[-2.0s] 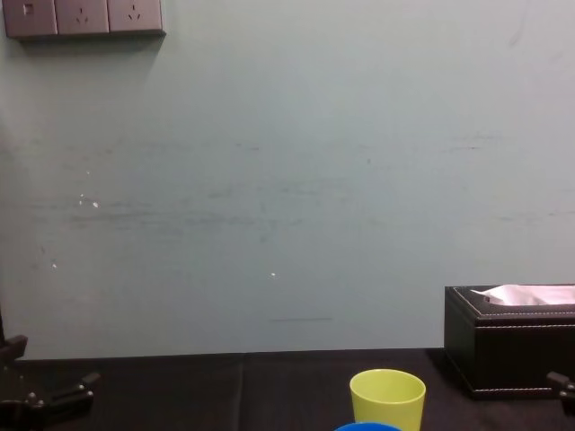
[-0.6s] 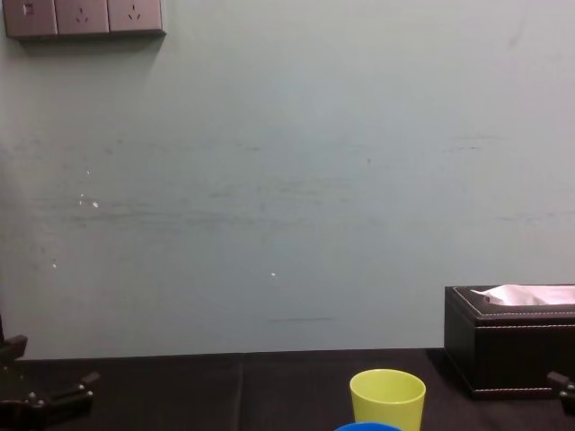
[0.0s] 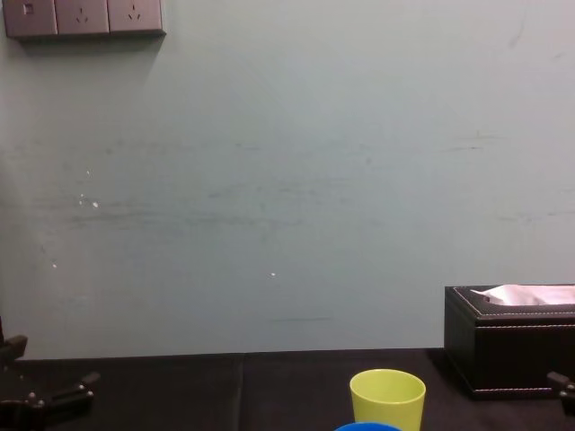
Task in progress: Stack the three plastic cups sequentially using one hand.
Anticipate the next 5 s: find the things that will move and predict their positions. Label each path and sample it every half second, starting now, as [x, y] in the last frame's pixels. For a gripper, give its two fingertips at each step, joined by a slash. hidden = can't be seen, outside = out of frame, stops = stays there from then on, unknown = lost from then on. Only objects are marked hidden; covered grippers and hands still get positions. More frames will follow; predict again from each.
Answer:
right gripper: [551, 379]/[573, 359] [551, 379]/[573, 359] [551, 379]/[573, 359] [548, 377]/[573, 358] [539, 360]/[573, 340] outside outside outside outside outside outside

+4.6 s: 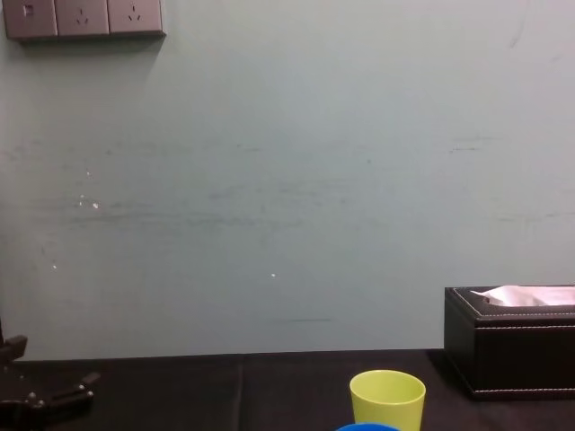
purple plastic cup: hidden hidden hidden hidden hidden hidden hidden hidden [534, 424] [497, 373] [444, 328]
right gripper: outside outside outside outside outside outside outside outside outside [456, 375]/[497, 356] [403, 322]/[442, 304]

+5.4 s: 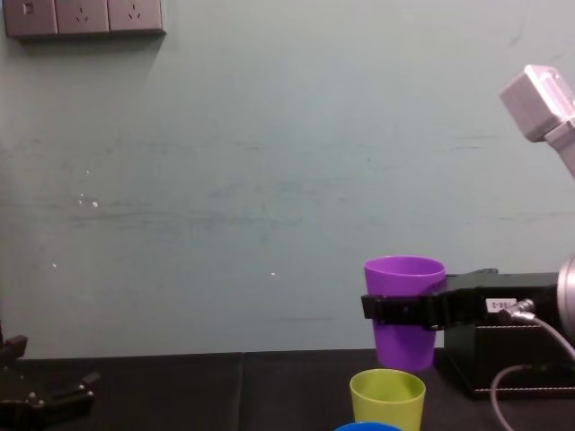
purple plastic cup: [404, 312] [393, 328] [387, 341] [387, 350] [388, 363] [387, 404] stops
right gripper: [365, 306]/[404, 288] [353, 321]/[393, 304] [349, 335]/[389, 316] [349, 345]/[389, 325] [350, 359]/[390, 339] [347, 360]/[402, 335] [348, 343]/[405, 318] outside outside outside outside

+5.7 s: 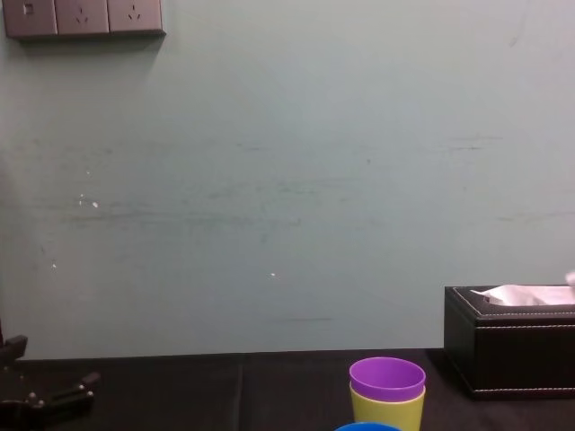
blue plastic cup: [367, 428] [367, 428] [366, 428] [365, 427] [365, 427] [365, 427] [368, 396] [370, 344] [378, 315] [387, 326] [388, 339]
right gripper: outside outside outside outside outside outside [321, 391]/[373, 367] [325, 339]/[374, 319] [334, 303]/[382, 287] [346, 315]/[392, 298] [347, 329]/[394, 310]

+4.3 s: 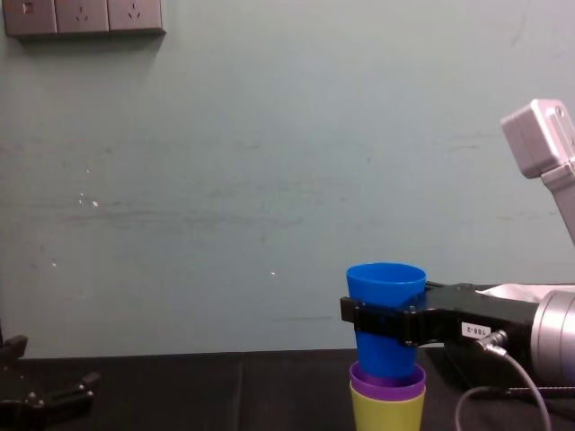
blue plastic cup: [386, 321] [388, 335] [388, 345] [388, 375] [387, 395] stops
right gripper: [344, 309]/[391, 293] [348, 324]/[394, 306] [346, 335]/[394, 317] [344, 334]/[398, 313] [375, 346]/[433, 325] [457, 384]/[512, 364] [521, 415]/[573, 397] stops

